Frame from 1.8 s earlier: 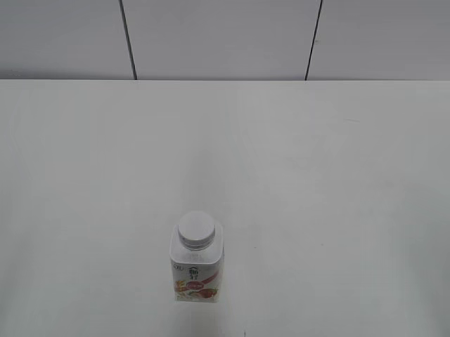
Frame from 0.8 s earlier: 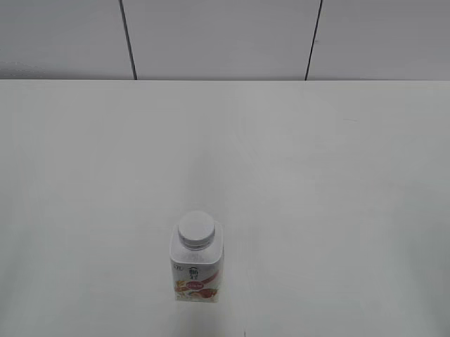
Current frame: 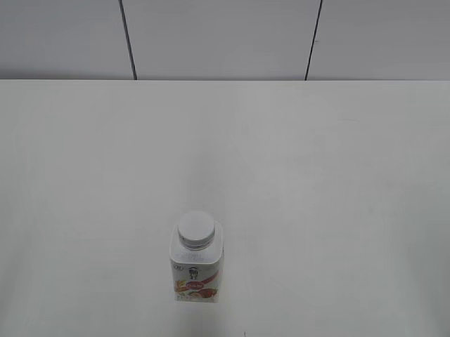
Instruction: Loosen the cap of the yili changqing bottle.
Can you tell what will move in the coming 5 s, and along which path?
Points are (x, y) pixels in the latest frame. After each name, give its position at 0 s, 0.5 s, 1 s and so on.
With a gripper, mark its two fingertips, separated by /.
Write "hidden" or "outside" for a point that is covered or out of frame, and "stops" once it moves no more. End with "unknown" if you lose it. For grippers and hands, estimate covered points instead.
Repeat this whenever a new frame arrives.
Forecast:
robot's left gripper: outside outside outside outside (28, 91)/(48, 96) (93, 180)/(98, 197) (123, 217)/(126, 253) (140, 222)/(143, 262) (159, 225)/(159, 265) (182, 250)/(181, 296) (187, 250)/(187, 292)

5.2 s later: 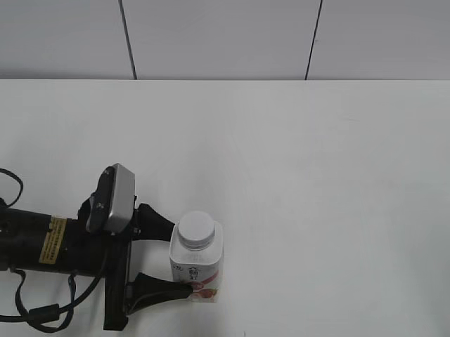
robot's right gripper: outside outside outside outside outside outside outside (437, 178)/outside (303, 159)/(334, 158) (206, 182)/(238, 179) (176, 193)/(216, 189)

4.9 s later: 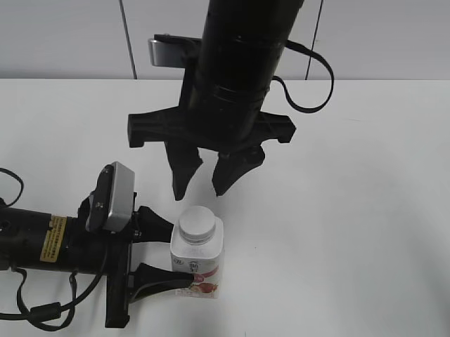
robot's right gripper: (178, 193)/(214, 189) (174, 197)/(222, 194) (176, 210)/(222, 206) (176, 210)/(222, 206) (179, 218)/(222, 213) (179, 223)/(220, 217) (182, 223)/(215, 217) (190, 232)/(207, 209) (199, 234)/(196, 207) (198, 236)/(194, 207) (196, 235)/(193, 196)

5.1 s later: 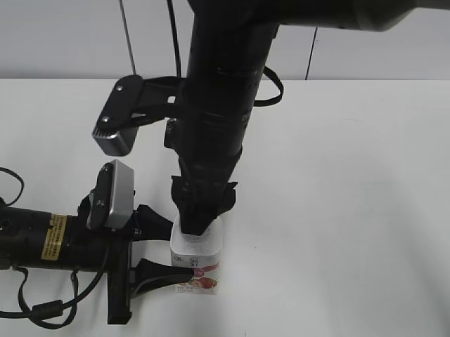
robot's right gripper: (193, 229)/(193, 189) (163, 212)/(211, 197) (171, 203)/(221, 196) (173, 216)/(222, 208) (177, 221)/(224, 212) (182, 219)/(215, 213) (190, 228)/(206, 205) (198, 231)/(196, 204) (193, 241)/(195, 201) (180, 218)/(205, 183) (165, 195)/(219, 189)

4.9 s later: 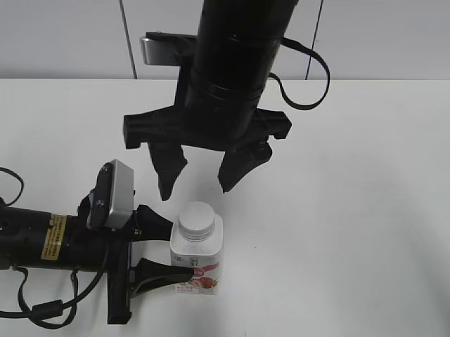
white Yili Changqing bottle: (197, 253) (197, 253) (197, 253) (197, 253) (197, 253) (197, 253) (197, 253) (197, 251) (196, 244) (192, 218) (188, 199)
white round bottle cap: (197, 218) (197, 218) (197, 218) (197, 218) (197, 218) (197, 218) (197, 218) (201, 203) (213, 182) (283, 150) (315, 156)
robot's left gripper: (189, 244)/(190, 273) (189, 244)/(190, 273) (189, 244)/(190, 273) (189, 244)/(190, 273) (189, 244)/(190, 273) (189, 244)/(190, 273) (189, 245)/(190, 273) (189, 245)/(190, 273) (189, 238)/(191, 265) (186, 218)/(191, 244) (181, 195)/(190, 217)
robot's right gripper: (166, 193)/(219, 184) (167, 213)/(219, 207) (177, 214)/(227, 207) (175, 219)/(224, 211) (181, 223)/(215, 217) (183, 230)/(208, 212) (198, 235)/(193, 208) (195, 225)/(189, 197) (211, 193)/(215, 166) (267, 149)/(282, 132) (303, 157)/(323, 148)

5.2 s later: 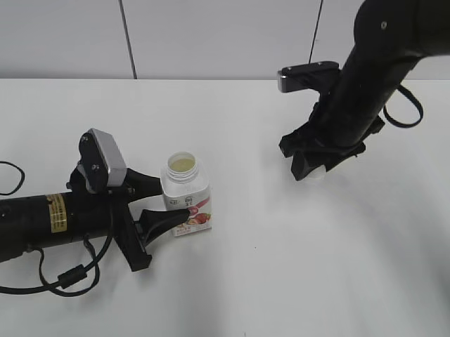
white round bottle cap: (312, 170) (309, 195) (307, 215) stops
robot's left gripper: (179, 192)/(189, 213) (179, 199)/(189, 219) (178, 194)/(191, 219) (148, 218)/(166, 247) (110, 203)/(135, 222) (80, 188)/(110, 198) (79, 216)/(109, 220) (69, 154)/(102, 160) outside/(9, 93) outside/(4, 42) outside
robot's right gripper: (298, 175)/(320, 168) (300, 204)/(323, 201) (294, 212)/(329, 206) (291, 180)/(327, 174) (291, 135)/(329, 130) (322, 95)/(361, 82) (328, 96)/(368, 82) (345, 88)/(386, 70) (355, 97)/(397, 77) (375, 92)/(417, 83) outside

